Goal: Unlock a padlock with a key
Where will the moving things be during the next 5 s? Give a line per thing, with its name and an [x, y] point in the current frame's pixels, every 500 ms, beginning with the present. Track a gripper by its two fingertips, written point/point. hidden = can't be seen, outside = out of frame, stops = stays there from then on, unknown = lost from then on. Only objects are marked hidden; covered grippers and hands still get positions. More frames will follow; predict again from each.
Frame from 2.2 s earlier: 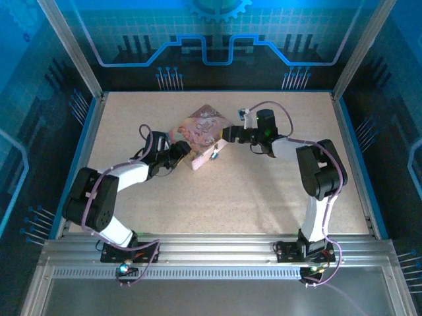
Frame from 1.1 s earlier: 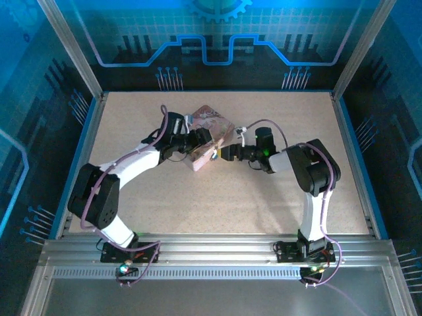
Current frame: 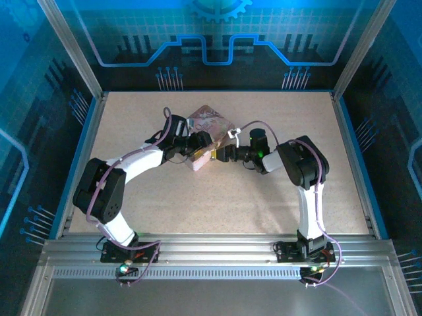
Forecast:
pink illustrated box: [201, 137] [201, 138] [202, 139] [202, 139] [202, 138] [200, 138] [198, 138] [197, 138] [194, 138] [193, 138] [191, 140]
small blue padlock with key: [214, 155] [214, 157] [215, 159] [215, 161] [216, 160] [216, 158] [217, 157] [217, 155] [216, 151] [218, 142] [227, 143]
robot's left gripper: [202, 145]/[211, 140] [202, 145]/[211, 140] [202, 145]/[211, 140] [202, 145]/[211, 140] [202, 145]/[211, 140] [201, 144]/[210, 139] [201, 144]/[210, 140] [201, 145]/[210, 140] [201, 145]/[210, 140] [201, 145]/[209, 140] [184, 145]/[196, 138]
robot's right gripper: [211, 151]/[217, 151] [212, 153]/[216, 152] [214, 155]/[217, 154] [216, 156]/[216, 156] [217, 155]/[217, 155] [218, 151]/[218, 151] [218, 150]/[218, 150] [219, 149]/[219, 149] [219, 146]/[219, 146] [223, 136]/[223, 136] [231, 134]/[231, 134]

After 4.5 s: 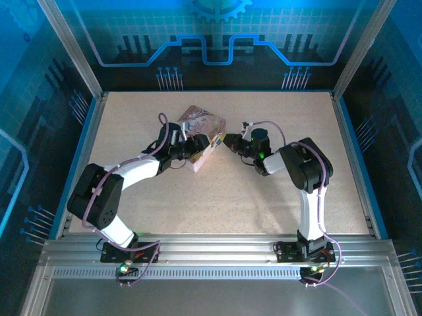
small blue padlock with key: [218, 142] [227, 143] [238, 160] [241, 185] [239, 198] stops
robot's left gripper: [201, 145]/[209, 140] [184, 145]/[196, 138] [155, 141]/[172, 136] [150, 146]/[170, 144] [150, 146]/[170, 145] [149, 147]/[170, 146] [148, 146]/[169, 143] [137, 140]/[158, 134] [134, 142]/[156, 135] [132, 156]/[155, 151] [134, 153]/[157, 151]
robot's right gripper: [223, 136]/[223, 136] [231, 134]/[231, 134] [241, 153]/[241, 153] [243, 180]/[243, 180] [240, 194]/[240, 194] [234, 191]/[238, 192] [241, 172]/[249, 172] [280, 154]/[295, 155] [289, 157]/[312, 159] [284, 150]/[306, 151] [273, 149]/[294, 147]

